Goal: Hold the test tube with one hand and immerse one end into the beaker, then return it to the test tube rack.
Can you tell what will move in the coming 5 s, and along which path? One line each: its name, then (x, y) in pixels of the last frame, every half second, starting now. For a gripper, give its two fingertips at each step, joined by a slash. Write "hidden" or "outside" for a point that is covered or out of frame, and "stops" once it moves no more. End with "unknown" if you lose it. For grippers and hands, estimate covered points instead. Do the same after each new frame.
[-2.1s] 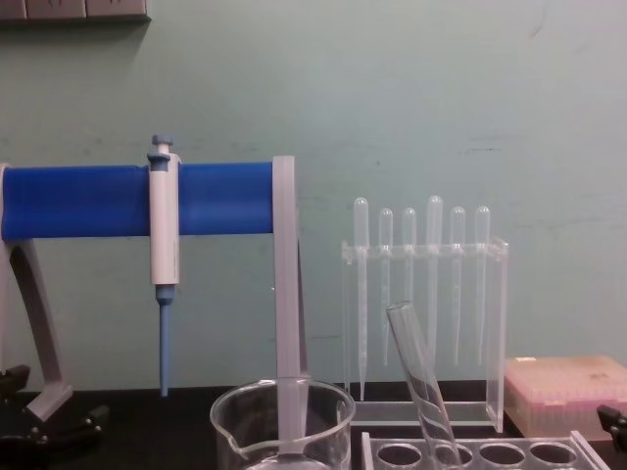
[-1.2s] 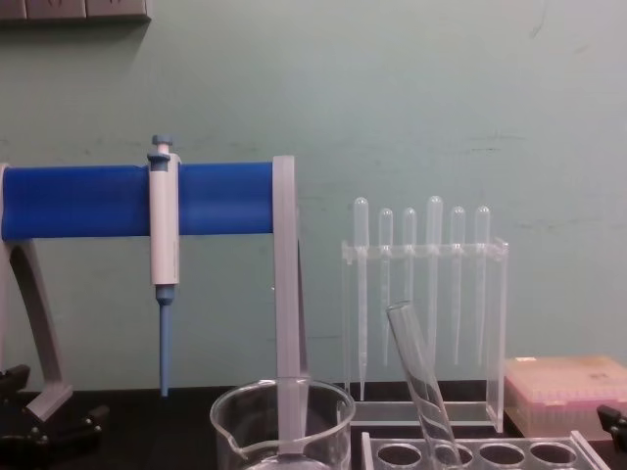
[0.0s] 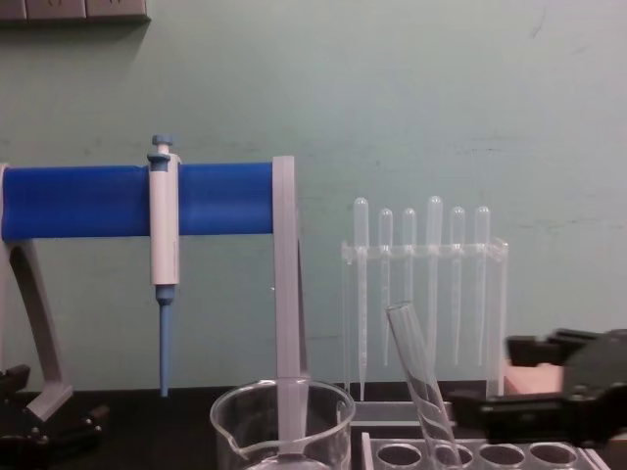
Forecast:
glass test tube: (435, 425) (435, 425) (440, 398) (444, 370) (449, 343) (456, 302) stops
robot's right gripper: (478, 411)/(531, 353) (390, 421)/(443, 362) (381, 421)/(423, 373) (393, 393)/(411, 375) (414, 290)/(429, 283) (426, 246)/(441, 239) stops

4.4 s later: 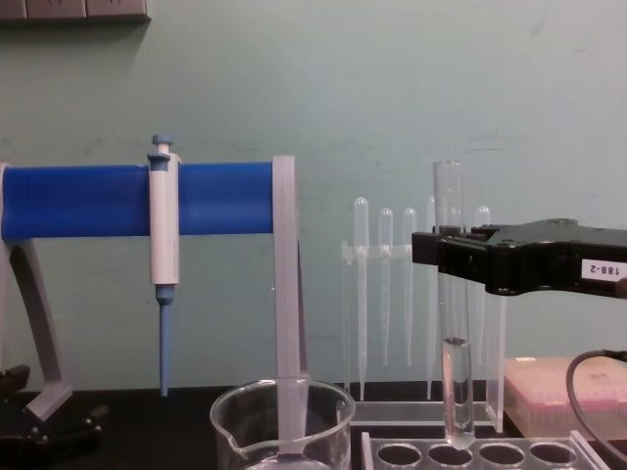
glass test tube: (455, 305) (455, 305) (455, 305) (443, 300) (384, 274) (324, 248) (297, 307) (292, 399) (292, 401) stops
robot's right gripper: (423, 250)/(438, 243) (423, 250)/(438, 243) (423, 250)/(438, 243) (423, 250)/(438, 243) (421, 245)/(436, 239) (320, 163)/(337, 159) (261, 256)/(278, 250) (264, 353)/(281, 344) stops

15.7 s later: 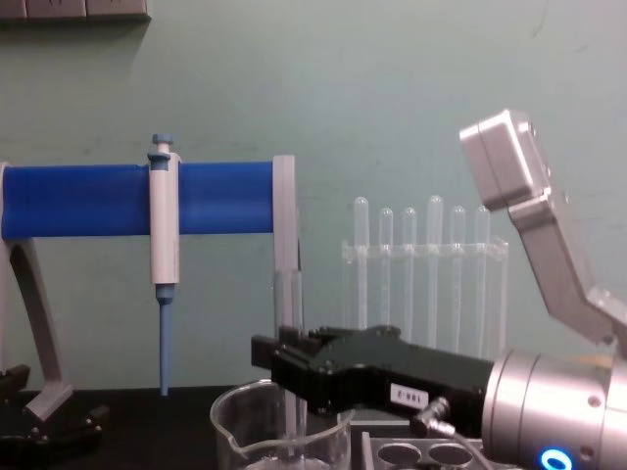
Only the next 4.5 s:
glass test tube: (290, 399) (296, 287) (365, 213) (447, 283) (451, 331) (448, 363) (445, 396) (443, 415) (440, 419) (438, 423)
robot's right gripper: (263, 354)/(279, 345) (252, 235)/(269, 228) (351, 135)/(367, 129) (423, 231)/(438, 223) (418, 278)/(433, 270) (418, 306)/(433, 297) (412, 348)/(426, 339) (404, 377)/(429, 359) (501, 414)/(557, 371) (616, 409)/outside

